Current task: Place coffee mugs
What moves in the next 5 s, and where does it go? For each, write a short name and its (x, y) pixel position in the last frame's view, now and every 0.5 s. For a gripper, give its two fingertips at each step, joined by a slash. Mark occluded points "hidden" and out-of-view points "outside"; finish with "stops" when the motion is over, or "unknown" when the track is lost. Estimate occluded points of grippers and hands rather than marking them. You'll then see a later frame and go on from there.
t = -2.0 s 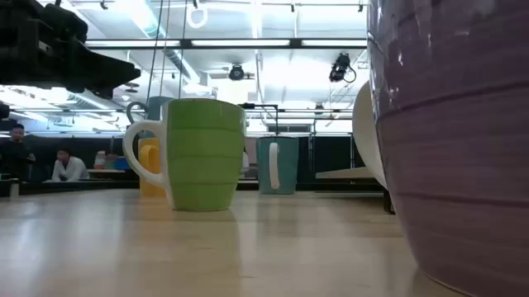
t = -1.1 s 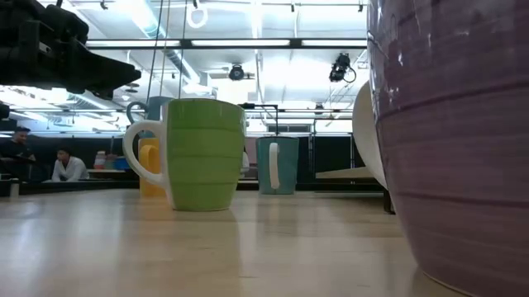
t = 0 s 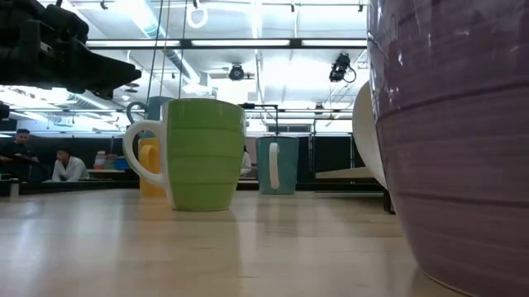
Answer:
light blue mug: (159, 116) (159, 116) (159, 116) (159, 116) (159, 116) (159, 116) (159, 116) (162, 109) (181, 73) (234, 21) (290, 31)
robot's left gripper: (141, 75)/(134, 70) (143, 46)/(140, 39) (141, 53)/(142, 40) (147, 82)/(152, 74) (140, 110)/(146, 108) (141, 110)/(144, 109) (142, 110)/(143, 109) (145, 103)/(146, 103) (159, 57)/(161, 55) (211, 11)/(212, 7) (268, 26)/(270, 22)

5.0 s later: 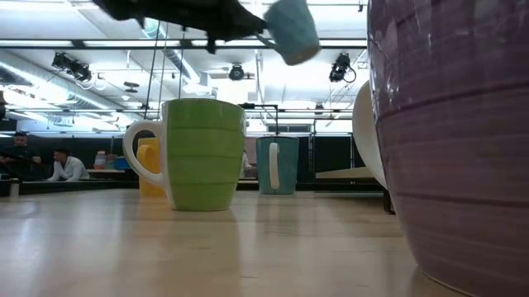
light blue mug: (290, 31) (338, 71) (343, 118) (340, 136) (335, 146) stops
robot's left gripper: (268, 26)/(270, 22) (318, 63)/(322, 61) (325, 111)/(328, 110) (322, 127)/(325, 126) (316, 135)/(320, 135) (316, 135)/(320, 135) (314, 136)/(322, 134) (312, 123)/(323, 120) (298, 68)/(307, 60) (252, 47)/(254, 36) (245, 43)/(246, 30)
robot's right gripper: (421, 61)/(415, 67) (421, 61)/(415, 67) (421, 61)/(415, 67) (421, 58)/(415, 65) (421, 57)/(415, 63) (421, 57)/(415, 64) (421, 57)/(415, 64) (421, 56)/(415, 63) (422, 36)/(416, 45) outside/(426, 7) outside

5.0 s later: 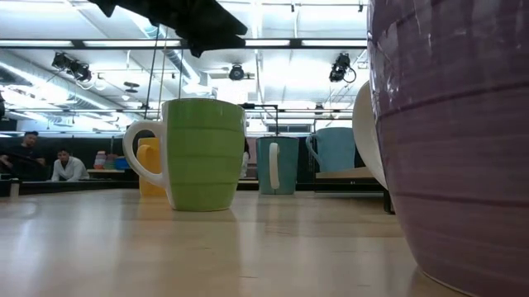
robot's right gripper: outside (429, 45)/(434, 54) (449, 87)/(459, 90) (451, 113)/(464, 112) (454, 126)/(466, 123) (452, 142)/(462, 138) (457, 144)/(463, 142) (458, 144)/(460, 143) (459, 142)/(460, 142) (460, 123)/(461, 123) (423, 99)/(423, 99)

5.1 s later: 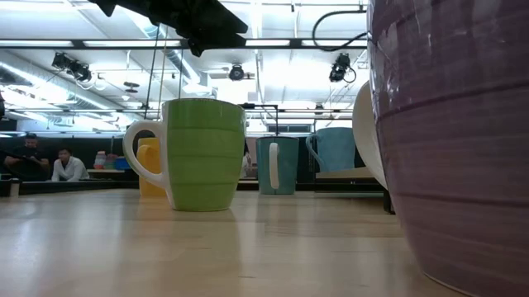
robot's right gripper: (415, 101)/(415, 101) (385, 116)/(385, 116) (374, 122)/(374, 122) (370, 123)/(371, 123) (362, 122)/(367, 123) (354, 121)/(363, 122) (348, 113)/(357, 114) (323, 76)/(330, 80) (296, 52)/(299, 57) (281, 39)/(280, 42) (269, 93)/(268, 93)

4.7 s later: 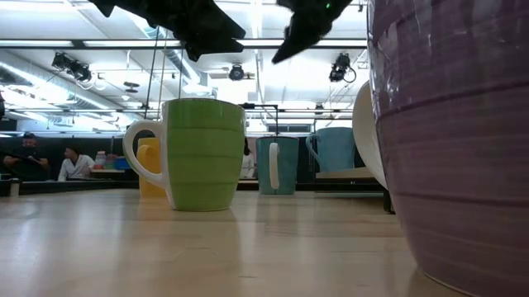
teal mug with white handle: (277, 165) (277, 165) (277, 165) (277, 165) (277, 165) (276, 164) (273, 162) (270, 139) (277, 106) (307, 86) (348, 75)
robot's right gripper: (275, 58)/(273, 59) (274, 112)/(271, 111) (283, 127)/(281, 126) (282, 136)/(279, 135) (281, 146)/(279, 144) (280, 146)/(280, 145) (279, 145)/(278, 145) (270, 121)/(269, 121) (278, 76)/(278, 76) (302, 58)/(302, 59) (341, 33)/(341, 34)

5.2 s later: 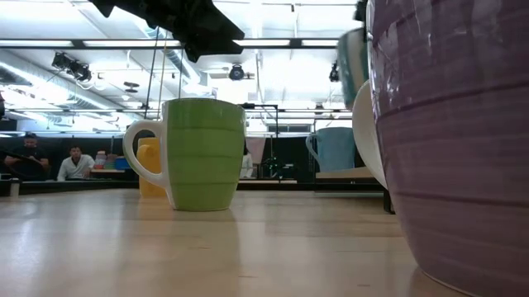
robot's left gripper: (242, 50)/(243, 37) (242, 50)/(243, 37) (243, 50)/(243, 36) (243, 50)/(243, 36) (243, 50)/(243, 37) (243, 50)/(243, 37) (243, 50)/(243, 37) (242, 50)/(244, 36) (231, 42)/(238, 28) (189, 95)/(200, 90) (187, 135)/(200, 135)
robot's right gripper: (371, 37)/(370, 37) (422, 82)/(422, 82) (415, 111)/(415, 111) (411, 114)/(411, 115) (407, 115)/(407, 115) (406, 114)/(405, 114) (405, 114)/(405, 115) (398, 95)/(397, 97) (391, 69)/(391, 74) (364, 35)/(364, 45) (348, 10)/(347, 23)

